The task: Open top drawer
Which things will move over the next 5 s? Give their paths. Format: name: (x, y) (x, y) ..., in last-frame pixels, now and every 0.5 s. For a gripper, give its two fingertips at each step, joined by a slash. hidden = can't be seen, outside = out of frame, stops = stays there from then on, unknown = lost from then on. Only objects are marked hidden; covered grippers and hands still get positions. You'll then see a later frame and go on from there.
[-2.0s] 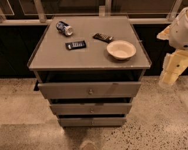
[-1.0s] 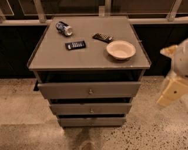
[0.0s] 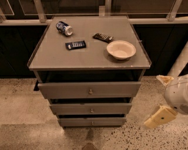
robot gripper with yellow fingers: (157, 77)/(144, 127) (152, 92)/(134, 130) (144, 95)/(126, 123) (137, 98)/(124, 116) (130, 104)/(128, 108) (126, 102)/(125, 105) (118, 96)/(118, 98) (111, 85)/(111, 86) (107, 76)/(106, 78) stops

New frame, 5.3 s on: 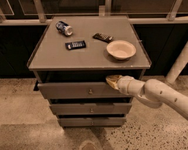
gray top drawer: (90, 84) (90, 84) (90, 84) (90, 85) (90, 86) (90, 87) (88, 88) (89, 88) (90, 90) (89, 91) (89, 92)
robot gripper with yellow fingers: (106, 77)/(106, 79) (106, 75)/(106, 76) (106, 73)/(105, 75) (104, 75)/(104, 76) (103, 76)/(102, 78) (101, 78)/(101, 80) (100, 80)/(99, 82) (101, 81)/(101, 83) (103, 84)/(102, 85) (102, 86)/(101, 87) (101, 87)/(100, 89)

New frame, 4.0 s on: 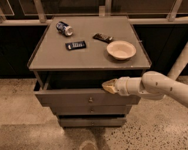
gray top drawer: (90, 90) (89, 91) (89, 92) (89, 94) (89, 96) (89, 98) (89, 101) (89, 102) stops
robot gripper with yellow fingers: (103, 84)/(102, 85) (102, 86)/(101, 87) (101, 87)/(100, 89) (100, 89)/(99, 91) (99, 92)/(98, 94) (98, 95)/(97, 97) (97, 99)/(96, 101) (96, 105)/(96, 107) (96, 106)/(95, 109) (96, 106)/(95, 109) (100, 93)/(96, 113)

